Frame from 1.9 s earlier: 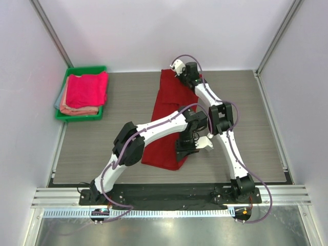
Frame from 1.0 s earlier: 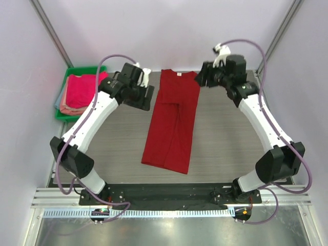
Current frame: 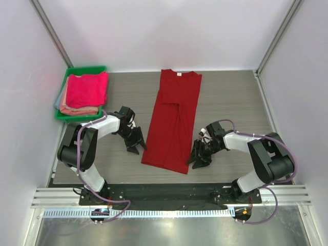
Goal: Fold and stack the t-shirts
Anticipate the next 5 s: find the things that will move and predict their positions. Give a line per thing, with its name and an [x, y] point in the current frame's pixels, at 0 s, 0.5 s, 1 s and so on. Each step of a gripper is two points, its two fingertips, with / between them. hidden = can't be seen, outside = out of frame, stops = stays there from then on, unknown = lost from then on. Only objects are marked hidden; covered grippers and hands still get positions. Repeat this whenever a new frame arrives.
dark red t-shirt: [173, 122] [173, 122] [173, 122] [175, 111] [176, 104] [176, 101] stops
robot's left gripper: [139, 153]/[147, 149] [143, 158]/[149, 155] [144, 158]/[145, 158] [147, 133]/[147, 133] [151, 110]/[151, 110] [153, 104]/[153, 104] [154, 102]/[155, 101] [138, 103]/[150, 102] [144, 128]/[152, 123] [148, 127]/[155, 122] [152, 124]/[152, 124]
robot's right gripper: [187, 164]/[192, 167] [185, 166]/[190, 170] [184, 168]/[186, 169] [193, 148]/[193, 148] [195, 111]/[195, 111] [195, 111]/[195, 111] [195, 110]/[195, 110] [196, 107]/[203, 111] [196, 129]/[202, 135] [189, 127]/[194, 133] [189, 129]/[191, 132]

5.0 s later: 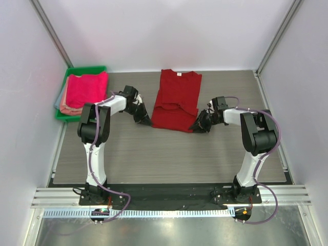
dark red t-shirt: [177, 101] [174, 100] [172, 102] [172, 100] [172, 96] [170, 92] [170, 92] [170, 92] [170, 92] [180, 90] [201, 87]
robot's left gripper: [152, 125]/[152, 125] [151, 119]/[151, 119] [151, 121]/[151, 120] [152, 104]/[152, 104] [152, 83]/[152, 83] [142, 77]/[152, 75] [146, 88]/[154, 87] [143, 105]/[152, 105] [145, 107]/[154, 110] [145, 104]/[154, 106] [145, 101]/[154, 104]
robot's right gripper: [189, 129]/[191, 131] [191, 123]/[191, 123] [194, 118]/[194, 118] [191, 104]/[191, 105] [187, 83]/[188, 83] [181, 74]/[187, 77] [196, 83]/[203, 86] [188, 86]/[194, 90] [185, 87]/[188, 89] [187, 91]/[187, 91] [223, 87]/[223, 88]

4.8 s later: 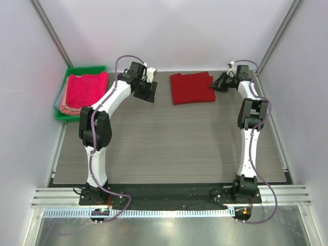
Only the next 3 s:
dark red t-shirt: [192, 88] [219, 85] [233, 84] [239, 82] stops
robot's left gripper: [145, 99]/[154, 102] [145, 102]/[154, 105] [147, 102]/[155, 105] [149, 102]/[157, 106] [151, 103]/[160, 107] [146, 85]/[160, 92] [132, 79]/[149, 83]
robot's right gripper: [210, 88]/[210, 88] [237, 88]/[237, 88] [252, 84]/[252, 84] [256, 81]/[256, 82] [255, 80]/[260, 82] [243, 65]/[258, 67] [199, 94]/[214, 96]

